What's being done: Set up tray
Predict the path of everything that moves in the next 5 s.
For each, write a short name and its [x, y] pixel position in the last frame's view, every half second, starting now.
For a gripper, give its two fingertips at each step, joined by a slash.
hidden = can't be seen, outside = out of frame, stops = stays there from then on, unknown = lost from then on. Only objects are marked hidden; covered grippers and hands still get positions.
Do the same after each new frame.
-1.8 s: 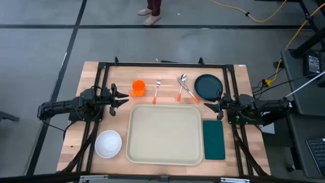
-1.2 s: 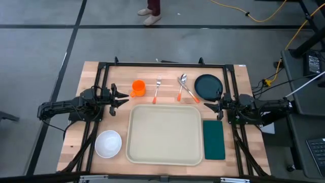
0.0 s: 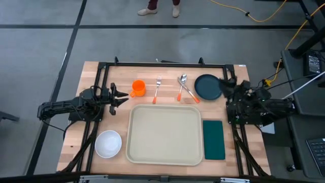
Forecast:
orange cup: [138, 88] [138, 88] [138, 88] [138, 88] [138, 88] [138, 88] [138, 88] [138, 88] [144, 87] [142, 97] [138, 109]
robot's left gripper: [129, 95]/[129, 99] [119, 78]/[119, 81] [118, 73]/[117, 77] [139, 79]/[141, 82] [129, 86]/[132, 90] [128, 90]/[131, 95] [130, 92]/[134, 96] [131, 93]/[134, 96] [139, 91]/[140, 91] [133, 107]/[134, 108] [131, 115]/[131, 116]
robot's right gripper: [219, 82]/[219, 78] [229, 74]/[229, 71] [226, 73]/[226, 70] [219, 76]/[220, 73] [222, 74]/[224, 70] [219, 76]/[222, 73] [217, 77]/[219, 73] stops

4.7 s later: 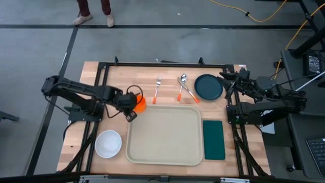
orange cup: [139, 104] [139, 110] stops
dark teal plate: [208, 87] [208, 87] [208, 87] [208, 87] [208, 87] [208, 87] [208, 87] [206, 86] [202, 84] [187, 101] [164, 130]
robot's left gripper: [131, 111]/[132, 112] [132, 116]/[133, 117] [131, 118]/[133, 121] [129, 114]/[132, 119] [128, 90]/[132, 95] [134, 84]/[138, 89] [134, 85]/[139, 90] [138, 85]/[142, 89] [136, 83]/[140, 88] [129, 75]/[133, 79] [127, 71]/[131, 75]
robot's right gripper: [216, 77]/[219, 73] [216, 77]/[219, 73] [216, 77]/[219, 73] [216, 78]/[219, 74] [210, 93]/[214, 90] [203, 99]/[210, 94] [203, 101]/[208, 96] [206, 96]/[207, 95] [201, 94]/[201, 94] [191, 114]/[191, 114] [171, 149]/[171, 149]

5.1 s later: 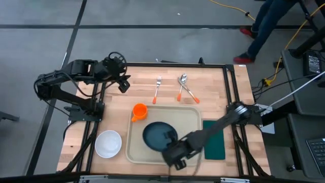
dark teal plate: [160, 136] [152, 136] [147, 137] [147, 139] [147, 141] stops
robot's left gripper: [127, 72]/[130, 76] [127, 73]/[131, 78] [127, 73]/[131, 78] [127, 73]/[131, 78] [128, 75]/[131, 79] [127, 78]/[130, 83] [115, 111]/[118, 116] [113, 144]/[117, 148] [115, 150]/[120, 153] stops
robot's right gripper: [167, 150]/[167, 150] [156, 148]/[156, 148] [153, 150]/[153, 150] [154, 155]/[154, 154] [154, 158]/[153, 154] [155, 151]/[153, 143] [172, 118]/[174, 110] [190, 93]/[194, 85] [197, 93]/[200, 85] stops

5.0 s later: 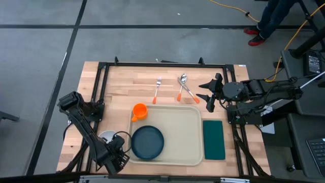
white bowl: [108, 144] [121, 141] [133, 138] [146, 136] [145, 140] [146, 140] [148, 139] [149, 140] stops
robot's left gripper: [116, 149]/[120, 152] [118, 153]/[118, 153] [137, 145]/[137, 145] [148, 149]/[148, 149] [148, 153]/[148, 153] [148, 152]/[148, 152] [149, 150]/[149, 150] [150, 152]/[150, 152] [148, 154]/[149, 157] [146, 150]/[148, 156] [147, 137]/[149, 143]
robot's right gripper: [196, 95]/[199, 87] [196, 95]/[199, 87] [196, 94]/[199, 87] [197, 95]/[199, 87] [197, 96]/[199, 88] [197, 96]/[199, 88] [197, 96]/[199, 88] [197, 97]/[199, 88] [198, 97]/[200, 89] [198, 97]/[200, 89] [205, 100]/[208, 93]

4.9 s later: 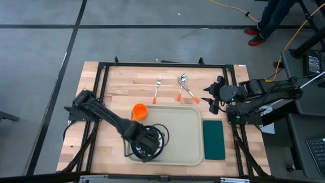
green folded napkin: [214, 140] [214, 140] [214, 140] [214, 140] [214, 140] [214, 140] [214, 140] [214, 142] [213, 140] [209, 133] [205, 127]
robot's left gripper: [147, 142]/[149, 148] [148, 120]/[151, 125] [147, 117]/[150, 123] [146, 113]/[148, 120] [143, 111]/[145, 117] [142, 109]/[143, 116] [142, 109]/[144, 115] stops
robot's right gripper: [202, 98]/[204, 90] [212, 107]/[216, 102] [215, 118]/[220, 113] [214, 118]/[220, 115] [208, 122]/[213, 117] [206, 124]/[210, 119] [207, 126]/[210, 121] [209, 124]/[209, 124] [207, 121]/[207, 121] [204, 112]/[204, 112] [202, 110]/[202, 110]

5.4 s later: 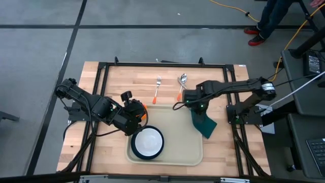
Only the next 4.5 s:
green folded napkin: [203, 122] [200, 129] [189, 134] [182, 133] [177, 131] [174, 129] stops
robot's right gripper: [198, 115]/[198, 115] [193, 127]/[193, 127] [179, 125]/[179, 125] [169, 122]/[169, 122] [171, 116]/[171, 116] [168, 114]/[168, 114] [168, 113]/[169, 110] [167, 116]/[168, 114] [170, 117]/[170, 116] [177, 122]/[177, 122]

